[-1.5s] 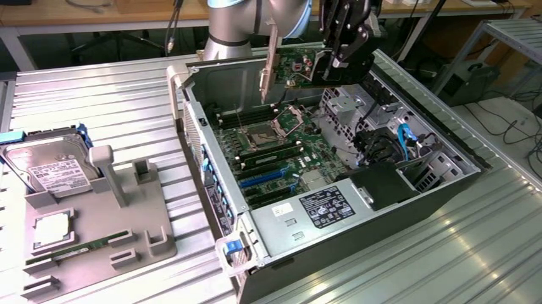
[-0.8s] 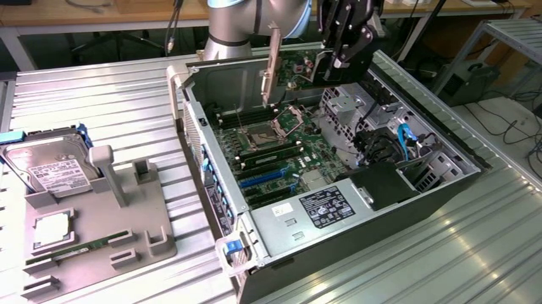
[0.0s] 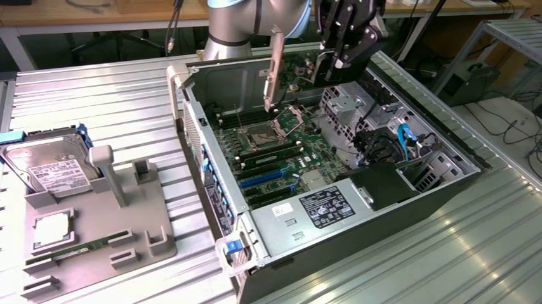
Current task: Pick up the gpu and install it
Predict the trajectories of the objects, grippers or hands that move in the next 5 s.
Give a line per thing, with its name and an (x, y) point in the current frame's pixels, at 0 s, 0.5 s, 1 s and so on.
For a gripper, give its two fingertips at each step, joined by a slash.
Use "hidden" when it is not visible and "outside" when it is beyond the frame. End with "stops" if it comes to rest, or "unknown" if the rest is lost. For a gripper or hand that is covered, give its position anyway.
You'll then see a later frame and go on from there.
green graphics card: (318, 69) (317, 70) (317, 72) (317, 73) (317, 74) (316, 75) (314, 77) (313, 79) (311, 83) (310, 87) (308, 91)
gripper: (324, 70)/(331, 78) (324, 71)/(331, 78) (324, 71)/(332, 78) (324, 72)/(332, 79) (322, 75)/(330, 82) (321, 78)/(328, 86) (321, 79)/(328, 87) (321, 80)/(327, 87) (319, 84)/(325, 91) (317, 89)/(323, 96) (315, 94)/(321, 101)

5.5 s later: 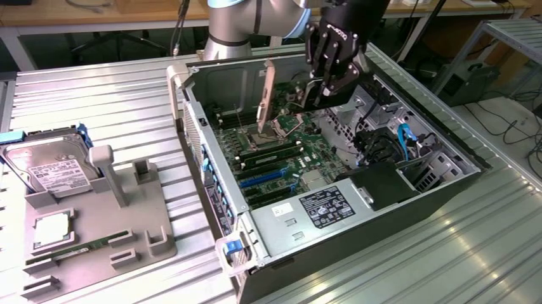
green graphics card: (307, 95) (305, 98) (303, 102) (301, 106) (299, 109) (298, 112) (296, 116) (294, 120) (292, 123) (290, 126) (286, 131)
gripper: (314, 96)/(320, 103) (312, 99)/(318, 106) (311, 104)/(316, 111) (309, 107)/(314, 114) (307, 111)/(312, 118) (306, 113)/(311, 120) (305, 117)/(310, 124) (303, 120)/(308, 128) (299, 125)/(304, 132) (297, 128)/(302, 135) (294, 131)/(299, 138)

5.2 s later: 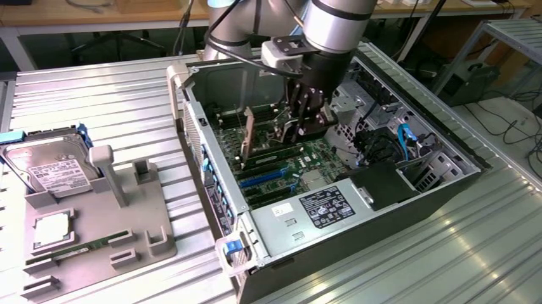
green graphics card: (285, 133) (281, 136) (279, 139) (279, 139) (278, 139) (278, 140) (278, 140) (277, 142) (275, 144) (274, 146) (272, 149)
gripper: (293, 132)/(297, 140) (288, 136)/(293, 144) (286, 139)/(291, 146) (286, 139)/(290, 146) (285, 140)/(290, 147) (285, 140)/(289, 148) (285, 140)/(289, 148) (285, 141)/(289, 149) (284, 144)/(288, 151) (282, 147)/(286, 154) (281, 149)/(285, 157)

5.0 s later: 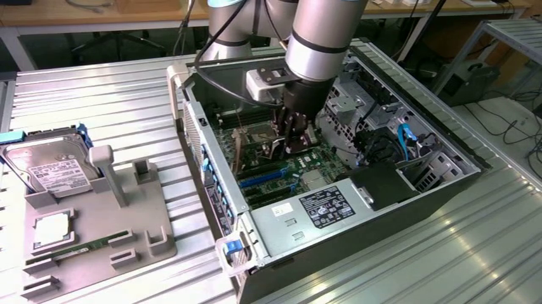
green graphics card: (272, 149) (271, 149) (271, 150) (269, 151) (266, 157) (261, 165) stops
gripper: (281, 149)/(285, 157) (280, 150)/(284, 157) (281, 151)/(285, 158) (279, 152)/(284, 159) (279, 154)/(283, 161) (269, 165)/(272, 172) stops

